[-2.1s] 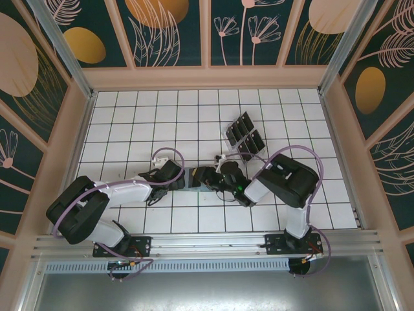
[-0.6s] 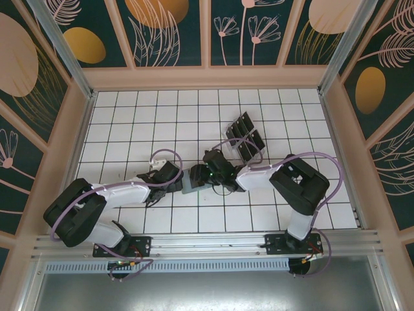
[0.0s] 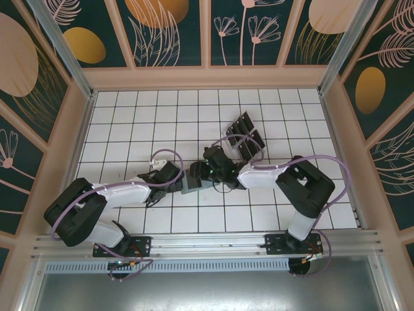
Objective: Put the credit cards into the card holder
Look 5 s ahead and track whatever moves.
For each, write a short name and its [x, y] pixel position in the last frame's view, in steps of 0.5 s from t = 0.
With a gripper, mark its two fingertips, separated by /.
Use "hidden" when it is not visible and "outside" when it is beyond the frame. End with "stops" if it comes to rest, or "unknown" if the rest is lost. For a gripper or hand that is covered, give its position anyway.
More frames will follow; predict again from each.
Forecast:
robot's left gripper: [153, 182]/[175, 179] [152, 183]/[174, 179] [152, 183]/[174, 178] [152, 182]/[174, 178] [151, 180]/[173, 176] [143, 174]/[165, 169] [147, 177]/[169, 171] [147, 179]/[169, 174] [147, 182]/[169, 177] [147, 181]/[169, 176] [152, 175]/[173, 171]
robot's right gripper: [192, 170]/[202, 171] [197, 167]/[202, 168] [196, 171]/[200, 171] [193, 171]/[195, 172] [190, 171]/[198, 172] [194, 173]/[199, 174] [193, 173]/[198, 174] [192, 173]/[197, 173] [190, 174]/[195, 175] [188, 174]/[193, 175] [191, 170]/[197, 170]

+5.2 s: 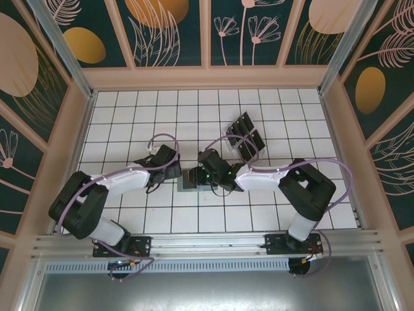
robot's left gripper: [152, 172]/[174, 168] [149, 181]/[170, 177] [148, 181]/[170, 177] [148, 181]/[170, 177] [148, 178]/[170, 173] stops
robot's right gripper: [192, 176]/[198, 176] [192, 180]/[198, 180] [190, 179]/[195, 179] [187, 178]/[191, 178] [190, 167]/[197, 167] [190, 170]/[195, 170] [188, 170]/[193, 170] [186, 170]/[191, 170] [185, 169]/[189, 169] [188, 171]/[193, 171] [189, 173]/[193, 173]

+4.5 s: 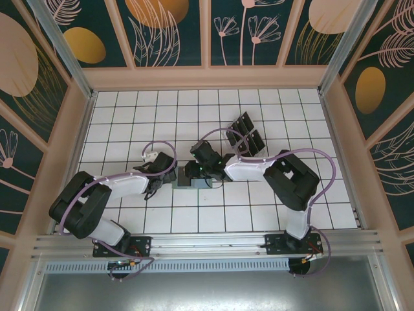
robot's left gripper: [146, 177]/[167, 171] [146, 177]/[167, 171] [146, 177]/[167, 171] [146, 177]/[167, 171] [149, 168]/[171, 163] [160, 170]/[182, 166] [161, 175]/[182, 172] [160, 177]/[181, 174] [159, 178]/[181, 175] [160, 177]/[181, 174] [159, 172]/[180, 167]
robot's right gripper: [188, 171]/[193, 171] [189, 173]/[193, 173] [185, 174]/[190, 173] [184, 171]/[192, 171] [196, 166]/[205, 165] [197, 171]/[206, 170] [198, 172]/[206, 171] [196, 171]/[204, 170] [194, 171]/[202, 171] [197, 174]/[200, 175] [191, 172]/[195, 172]

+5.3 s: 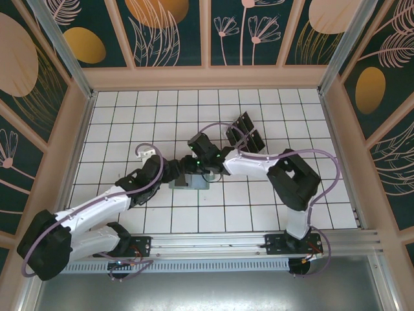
robot's left gripper: [154, 171]/[175, 164] [149, 171]/[170, 164] [146, 172]/[168, 164] [141, 172]/[163, 164] [146, 173]/[167, 166] [146, 173]/[168, 166] [147, 167]/[169, 162] stops
robot's right gripper: [182, 168]/[188, 169] [174, 169]/[181, 170] [181, 164]/[187, 165] [185, 174]/[187, 174] [181, 173]/[184, 173] [216, 138]/[224, 138] [238, 142]/[246, 141] [242, 148]/[249, 146] [242, 150]/[246, 149] [243, 151]/[243, 151] [241, 142]/[241, 142]

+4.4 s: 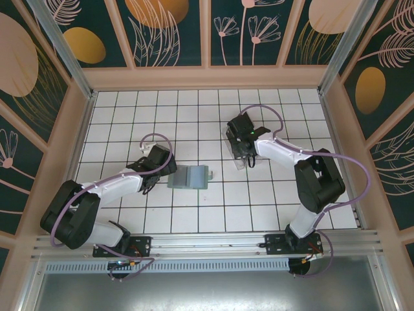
black credit card: [244, 151] [238, 150] [233, 149] [227, 153] [220, 161] [213, 168] [207, 170] [201, 172] [197, 172] [193, 172] [192, 172]
robot's left gripper: [147, 167]/[169, 161] [146, 168]/[168, 163] [139, 178]/[161, 171] [140, 181]/[161, 173] [147, 185]/[168, 176] [150, 177]/[171, 170] [151, 175]/[173, 173] [153, 175]/[176, 174] [151, 177]/[174, 174] stops
robot's right gripper: [243, 151]/[244, 151] [241, 145]/[241, 145] [235, 139]/[235, 139] [228, 154]/[228, 154] [222, 159]/[222, 159] [214, 169]/[214, 169] [206, 170]/[206, 170] [204, 171]/[204, 171] [200, 171]/[200, 171] [195, 172]/[195, 172] [195, 171]/[195, 171]

